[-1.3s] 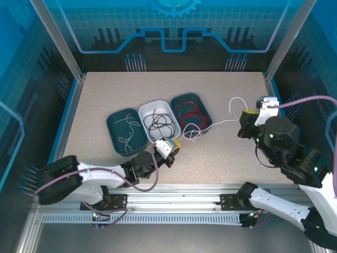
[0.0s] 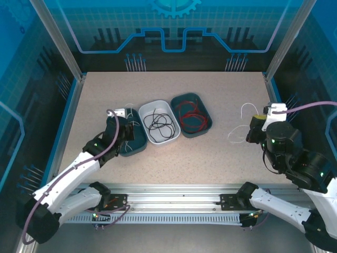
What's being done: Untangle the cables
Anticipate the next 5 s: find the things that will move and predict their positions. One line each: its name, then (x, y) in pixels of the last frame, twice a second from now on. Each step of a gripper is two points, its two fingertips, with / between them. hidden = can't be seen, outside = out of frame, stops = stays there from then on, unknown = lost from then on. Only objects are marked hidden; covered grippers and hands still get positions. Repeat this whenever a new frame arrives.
white cable with hooked end: (244, 124) (235, 124) (226, 124) (220, 125) (218, 125) (212, 125) (204, 124) (195, 123) (166, 115) (142, 111) (126, 111)
white cable: (130, 118) (131, 123) (133, 128) (133, 131) (132, 132) stops
robot's left gripper: (127, 125)/(128, 125) (125, 131)/(125, 131) (125, 132)/(130, 130) (124, 130)/(134, 125) (118, 125)/(127, 121) (110, 128)/(126, 127) (99, 125)/(115, 129) (92, 115)/(114, 114) (82, 117)/(104, 111) (79, 120)/(100, 113) (78, 121)/(99, 115)
robot's right gripper: (255, 116)/(255, 116) (243, 115)/(243, 115) (236, 114)/(236, 114) (233, 114)/(233, 114) (230, 115)/(230, 115) (227, 115)/(227, 115) (223, 115)/(223, 115) (204, 113)/(204, 113) (173, 105)/(173, 105) (145, 97)/(145, 97) (127, 95)/(127, 95)

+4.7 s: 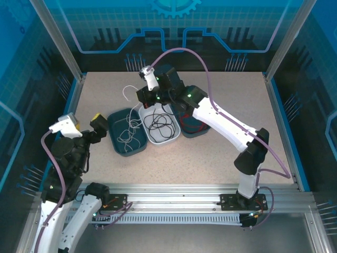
white cable with hooked end: (132, 110) (127, 114) (127, 122) (127, 126) stops
robot's left gripper: (78, 121)/(99, 114) (77, 122)/(97, 115) (78, 122)/(98, 116) (81, 121)/(102, 115) (82, 126)/(102, 118) (90, 132)/(109, 123) (103, 127)/(122, 123) (107, 120)/(125, 120) (105, 122)/(122, 121) (109, 116)/(126, 116) (110, 117)/(127, 117)
robot's right gripper: (138, 95)/(138, 95) (120, 97)/(120, 97) (120, 108)/(121, 107) (127, 117)/(129, 116) (146, 117)/(152, 113) (192, 121)/(211, 118) (222, 129)/(242, 128) (226, 126)/(247, 125) (230, 126)/(251, 126) (224, 128)/(243, 126) (219, 122)/(237, 120)

